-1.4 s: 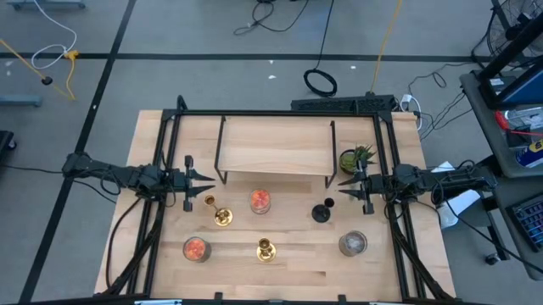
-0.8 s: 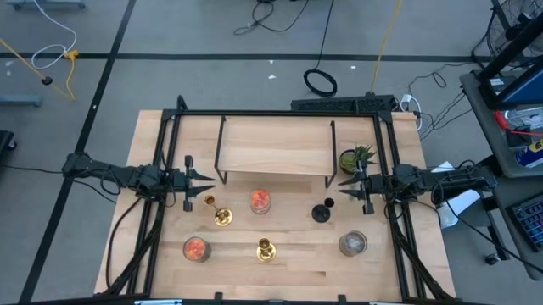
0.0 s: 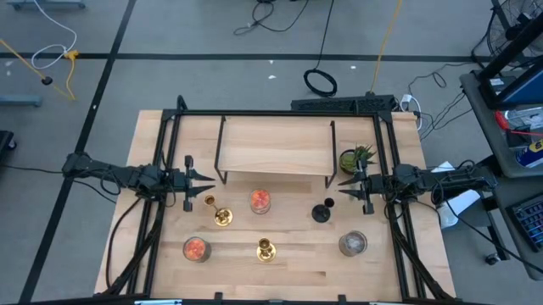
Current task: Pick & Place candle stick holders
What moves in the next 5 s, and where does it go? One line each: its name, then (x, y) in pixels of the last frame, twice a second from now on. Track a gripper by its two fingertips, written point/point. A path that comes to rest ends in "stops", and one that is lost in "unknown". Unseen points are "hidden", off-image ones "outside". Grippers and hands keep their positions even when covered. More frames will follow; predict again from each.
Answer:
robot's left gripper: (215, 181)/(215, 187) (215, 181)/(215, 187) (215, 181)/(215, 187) (215, 181)/(215, 187) (215, 181)/(215, 187) (215, 178)/(215, 186) (214, 174)/(214, 184) (207, 166)/(206, 178) (204, 191)/(201, 202) (195, 215)/(194, 225) (200, 232)/(198, 242)

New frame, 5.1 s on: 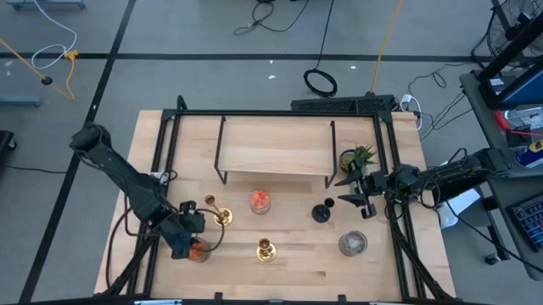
orange candle in glass jar: (197, 249) (198, 253) (187, 240) (185, 212) (194, 185) (202, 158) (215, 143) (228, 134) (234, 125) stops
robot's left gripper: (200, 231)/(198, 241) (200, 239)/(200, 240) (190, 232)/(190, 232) (184, 196)/(184, 196) (191, 168)/(191, 168) (196, 148)/(196, 148) (201, 127)/(201, 127) (227, 119)/(227, 119) (227, 112)/(227, 112) (220, 117)/(221, 118) (227, 108)/(230, 113)

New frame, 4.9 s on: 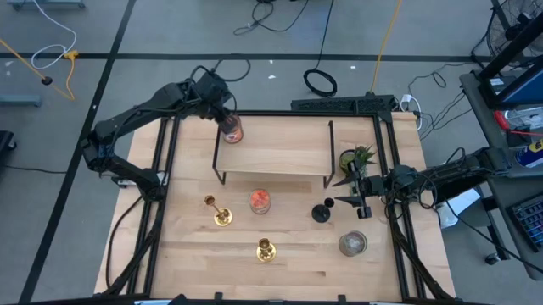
orange candle in glass jar: (260, 202) (260, 202) (260, 202) (260, 202) (260, 202) (260, 202) (263, 204) (267, 206) (267, 204) (272, 183) (275, 151)
robot's left gripper: (224, 110)/(228, 114) (223, 101)/(227, 107) (219, 126)/(221, 134) (222, 138)/(223, 146) stops
robot's right gripper: (334, 198)/(332, 187) (330, 198)/(328, 187) (300, 211)/(297, 200) (278, 216)/(275, 206) (271, 215)/(267, 206) (268, 213)/(264, 204) (269, 209)/(266, 203) (270, 212)/(269, 211) (273, 214)/(273, 214) (278, 196)/(278, 196) (279, 147)/(279, 147)

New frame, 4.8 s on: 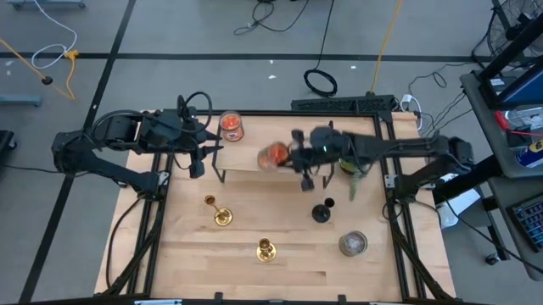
orange candle in glass jar: (273, 157) (277, 144) (282, 130) (283, 131) (284, 132) (284, 133) (280, 132) (277, 130) stops
robot's right gripper: (277, 165)/(277, 164) (284, 136)/(284, 136) (283, 137)/(283, 137) (282, 136)/(282, 134) (283, 136)/(283, 127) (294, 141)/(298, 127) (288, 140)/(292, 126) (285, 133)/(290, 119) (294, 151)/(296, 135) (325, 224)/(320, 207) (347, 246)/(341, 229)

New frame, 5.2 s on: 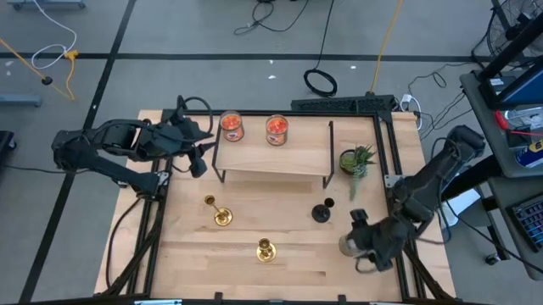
gray candle in glass jar: (353, 244) (353, 244) (353, 244) (353, 244) (347, 247) (328, 246) (307, 161) (312, 139) stops
robot's left gripper: (214, 135)/(217, 142) (213, 134)/(216, 140) (213, 134)/(216, 141) (213, 134)/(216, 141) (213, 134)/(216, 141) (214, 136)/(217, 143) (221, 140)/(224, 147) (224, 141)/(227, 148) (224, 141)/(226, 148) (223, 142)/(226, 149) (208, 161)/(211, 168)
robot's right gripper: (355, 258)/(347, 241) (354, 270)/(348, 253) (355, 260)/(353, 247) (353, 256)/(352, 249) (350, 257)/(350, 257) (340, 254)/(340, 254) (310, 172)/(310, 172) (313, 143)/(313, 143) (313, 141)/(313, 140) (309, 138)/(310, 133) (307, 140)/(308, 131)

